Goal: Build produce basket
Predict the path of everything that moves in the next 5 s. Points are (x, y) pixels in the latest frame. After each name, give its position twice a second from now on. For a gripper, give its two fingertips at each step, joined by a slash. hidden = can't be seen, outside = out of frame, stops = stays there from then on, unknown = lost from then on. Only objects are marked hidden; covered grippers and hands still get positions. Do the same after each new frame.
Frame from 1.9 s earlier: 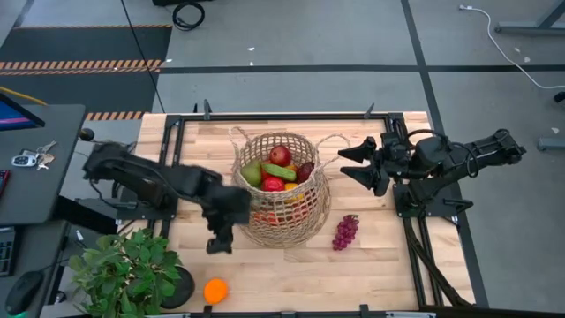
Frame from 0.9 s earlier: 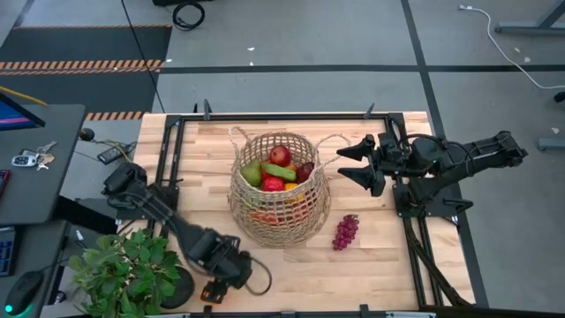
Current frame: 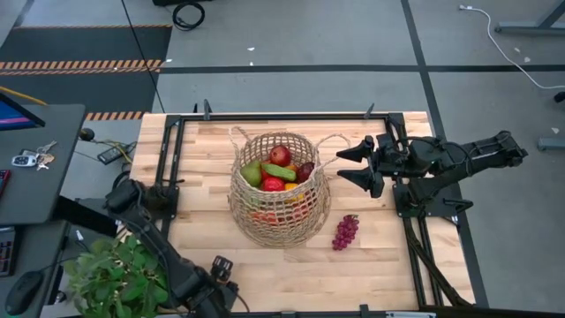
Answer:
orange toy fruit: hidden (219, 285) (217, 268) (211, 254) (206, 253) (206, 253) (207, 253) (211, 252) (230, 248) (249, 219) (268, 191)
robot's left gripper: (224, 283)/(214, 303) (225, 283)/(213, 302) (227, 265)/(217, 283) (228, 241)/(222, 257) (225, 241)/(223, 256) (203, 243)/(203, 268) (204, 242)/(205, 265) (218, 246)/(218, 268) (234, 243)/(237, 262) (268, 235)/(271, 253) (288, 194)/(290, 210)
robot's right gripper: (337, 173)/(336, 156) (337, 173)/(335, 156) (337, 172)/(336, 155) (338, 173)/(335, 156) (338, 173)/(335, 157) (338, 174)/(335, 157) (338, 172)/(335, 155) (338, 172)/(335, 155) (338, 171)/(336, 154) (340, 162)/(338, 146) (340, 162)/(338, 145)

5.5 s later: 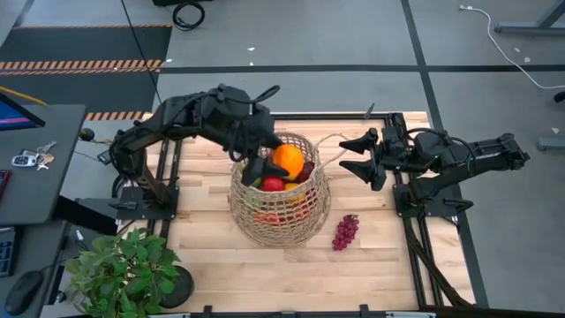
orange toy fruit: (287, 162) (286, 150) (288, 138) (293, 125) (297, 113) (293, 125) (285, 152) (276, 168) (269, 177) (265, 178) (263, 178)
robot's left gripper: (289, 147)/(289, 167) (292, 135)/(283, 161) (291, 119)/(279, 138) (286, 108)/(285, 134) (302, 102)/(296, 121) (292, 105)/(295, 118) (282, 148)/(293, 157) (271, 162)/(277, 179) (267, 168)/(273, 188) (277, 149)/(286, 169) (267, 117)/(278, 140)
robot's right gripper: (339, 163)/(338, 146) (339, 162)/(339, 144) (339, 162)/(339, 144) (339, 161)/(339, 142) (339, 161)/(339, 143) (340, 160)/(339, 142) (339, 158)/(339, 140) (336, 159)/(336, 141) (337, 159)/(337, 141) (368, 144)/(364, 127) (375, 167)/(368, 155)

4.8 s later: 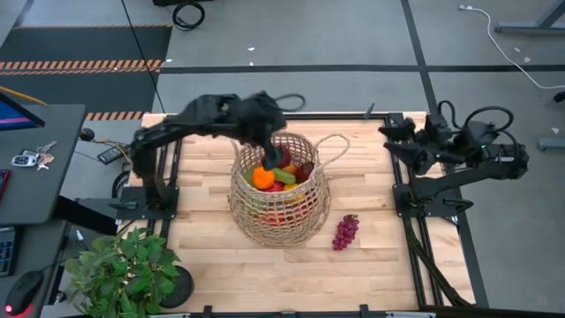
purple grape bunch: (345, 232) (345, 232) (345, 232) (345, 232) (343, 232) (342, 232) (341, 232) (341, 232) (341, 232) (337, 230) (332, 229)
robot's left gripper: (277, 129)/(287, 150) (261, 107)/(272, 131) (268, 121)/(278, 143) (242, 113)/(250, 129) (223, 122)/(228, 132) (217, 133)/(220, 142) (222, 155)/(225, 165) (225, 167)/(228, 177) (223, 174)/(228, 185) stops
robot's right gripper: (381, 144)/(376, 129) (360, 202)/(355, 187) (364, 229)/(355, 209) (360, 239)/(348, 221) (355, 240)/(342, 223) (347, 242)/(335, 225) (347, 242)/(335, 225) (346, 240)/(332, 225) (347, 240)/(335, 227) (342, 236)/(336, 230) (334, 233)/(333, 231)

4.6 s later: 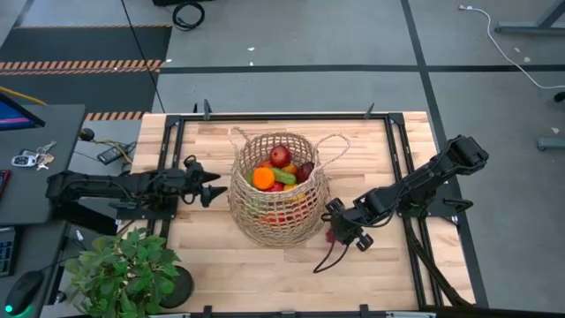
purple grape bunch: (336, 230) (331, 229) (328, 223) (325, 182) (336, 128) (312, 122) (275, 152) (270, 157) (260, 165) stops
robot's right gripper: (340, 234)/(336, 229) (333, 232)/(332, 231) (331, 225)/(331, 224) (324, 193)/(324, 191) (348, 122)/(348, 121) (323, 118)/(323, 116) (275, 146)/(276, 145) (273, 159)/(274, 156) (280, 159)/(284, 143) (324, 152)/(327, 135) (350, 173)/(348, 160)

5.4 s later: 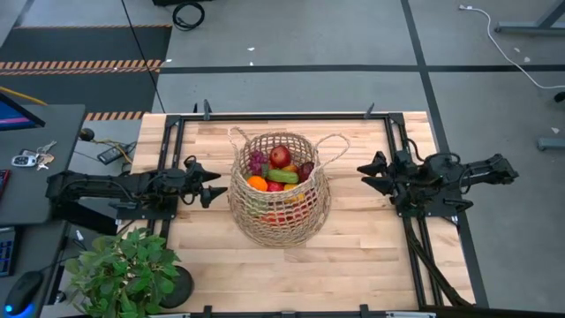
robot's right gripper: (359, 178)/(356, 169) (359, 182)/(356, 176) (354, 189)/(352, 181) stops

